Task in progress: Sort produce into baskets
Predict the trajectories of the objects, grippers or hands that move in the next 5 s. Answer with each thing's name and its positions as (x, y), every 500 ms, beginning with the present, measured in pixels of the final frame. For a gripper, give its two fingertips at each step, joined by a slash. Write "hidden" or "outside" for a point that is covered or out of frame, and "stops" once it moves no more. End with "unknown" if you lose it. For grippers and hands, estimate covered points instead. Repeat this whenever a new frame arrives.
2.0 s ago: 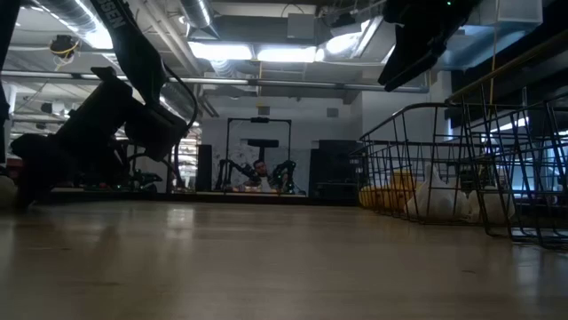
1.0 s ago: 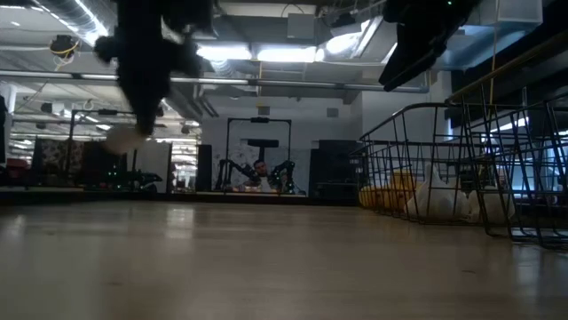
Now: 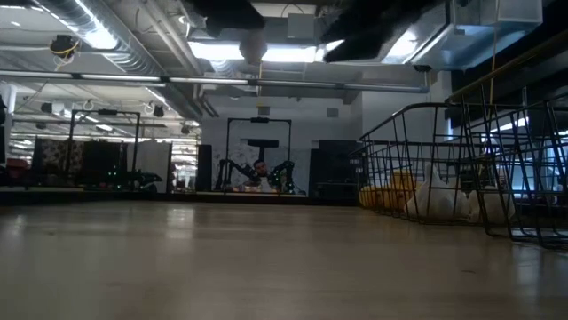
white garlic bulb: (253, 46) (273, 39) (280, 36) (306, 43) (332, 50) (375, 77) (430, 117) (474, 155) (494, 179) (495, 190) (496, 200)
robot's left gripper: (264, 26)/(264, 24) (281, 18)/(282, 16) (290, 13)/(290, 10) (290, 13)/(290, 9) (273, 23)/(273, 9) (264, 35)/(264, 21) stops
robot's right gripper: (323, 42)/(327, 61) (278, 15)/(279, 44) (271, 19)/(273, 41) (272, 27)/(272, 35) (301, 37)/(301, 44) (384, 75)/(383, 80) (421, 121)/(420, 125) (468, 159)/(467, 161) (492, 196)/(492, 195) (490, 196)/(490, 195) (481, 192)/(482, 190)

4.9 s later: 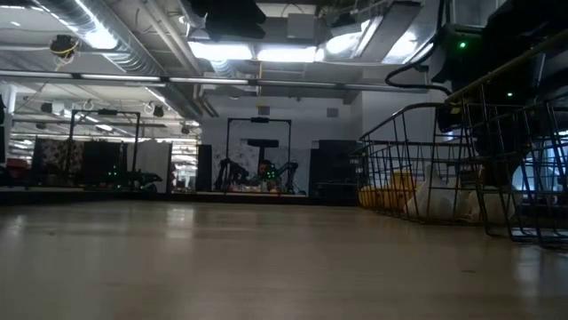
robot's left gripper: (264, 36)/(264, 22) (265, 35)/(264, 21) (259, 26)/(258, 10) (140, 60)/(129, 42) (67, 65)/(51, 45) outside outside outside outside outside outside
robot's right gripper: (488, 196)/(489, 195) (415, 117)/(417, 126) (325, 68)/(327, 81) (306, 69)/(308, 81) (306, 71)/(309, 82) (305, 71)/(309, 81) (305, 73)/(307, 84) stops

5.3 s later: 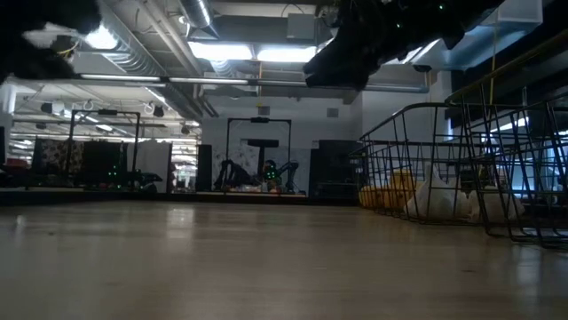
white garlic bulb: hidden (122, 38) (204, 24) (274, 13) (296, 18) (317, 24) (348, 36) (414, 79) (456, 114) (461, 139) (460, 162)
robot's left gripper: outside (148, 28)/(148, 27) outside outside outside (300, 3)/outside (276, 43)/(279, 32) (276, 44)/(279, 33) (276, 46)/(279, 36) (273, 52)/(276, 42) (272, 54)/(275, 44)
robot's right gripper: (304, 71)/(307, 84) (300, 15)/(295, 51) outside/(287, 33) (284, 0)/(280, 36) (277, 8)/(275, 35) (278, 16)/(276, 32) (332, 38)/(330, 50) (422, 94)/(421, 101) (452, 125)/(456, 129) (461, 156)/(464, 156) (461, 178)/(463, 175)

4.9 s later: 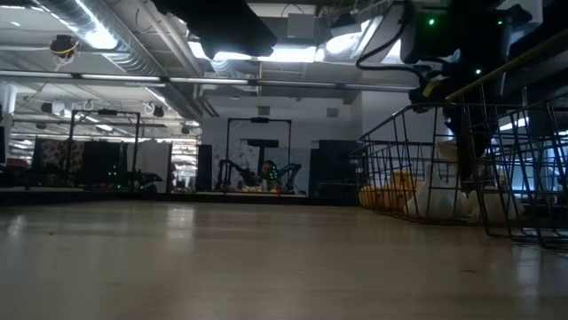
white garlic bulb: (461, 158) (457, 176) (462, 197) (463, 202) stops
white garlic bulb: (490, 205) (490, 205) (508, 208) stops
robot's left gripper: (272, 54)/(275, 44) (272, 54)/(275, 44) (272, 54)/(275, 44) (272, 54)/(275, 44) (258, 33)/(258, 21) (198, 11)/outside (138, 49)/(115, 9) (37, 69)/outside outside outside outside
robot's right gripper: (463, 174)/(466, 172) (464, 190)/(466, 186) (465, 207)/(466, 203) (466, 206)/(466, 199) (407, 133)/(412, 137) (360, 77)/(360, 89) (358, 76)/(358, 89) (360, 79)/(359, 91) stops

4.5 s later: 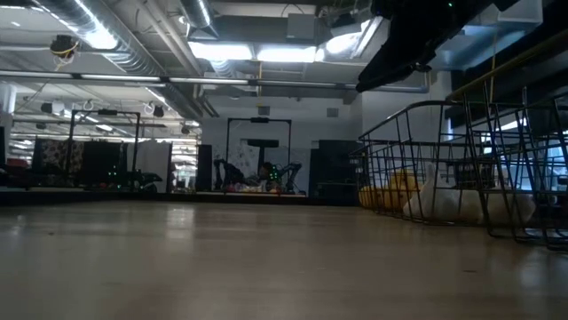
yellow corn piece: hidden hidden hidden (25, 90) (138, 57) (213, 55) (244, 64) (262, 67) (269, 70) (272, 75) (328, 55)
robot's left gripper: outside outside outside (45, 104)/(7, 101) (162, 54)/(161, 50) (225, 62)/(229, 66) (253, 75)/(260, 81) (272, 70)/(280, 76) (273, 70)/(281, 77) (262, 57)/(269, 65) (225, 80)/(233, 85)
robot's right gripper: (360, 81)/(358, 90) (360, 81)/(358, 90) (359, 81)/(358, 90) (360, 81)/(358, 90) (336, 44)/(338, 62) (289, 22)/(300, 58) (270, 41)/(283, 73) (265, 48)/(280, 77) (269, 55)/(276, 70) (271, 59)/(278, 71) (321, 45)/(328, 52)

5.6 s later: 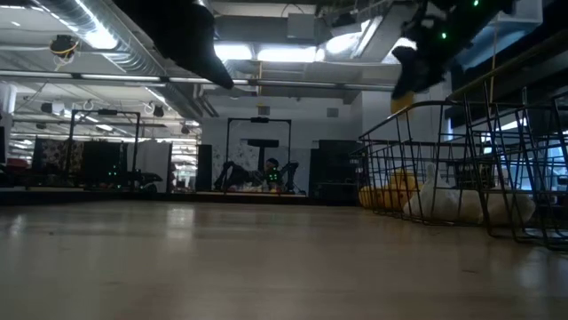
yellow corn piece: (403, 100) (412, 133) (422, 165) (427, 186) (426, 190) stops
white garlic bulb: (509, 208) (513, 208) (517, 209) stops
robot's left gripper: (224, 82)/(232, 87) (224, 82)/(232, 88) (225, 83)/(233, 89) (225, 84)/(233, 89) (225, 83)/(233, 90) outside outside (39, 47)/outside outside outside outside
robot's right gripper: (394, 95)/(403, 96) (416, 144)/(425, 143) (432, 176)/(440, 173) (435, 179)/(446, 176) (424, 156)/(438, 152) (380, 97)/(390, 103) (367, 77)/(369, 86) (367, 79)/(371, 85) (369, 80)/(372, 86) stops

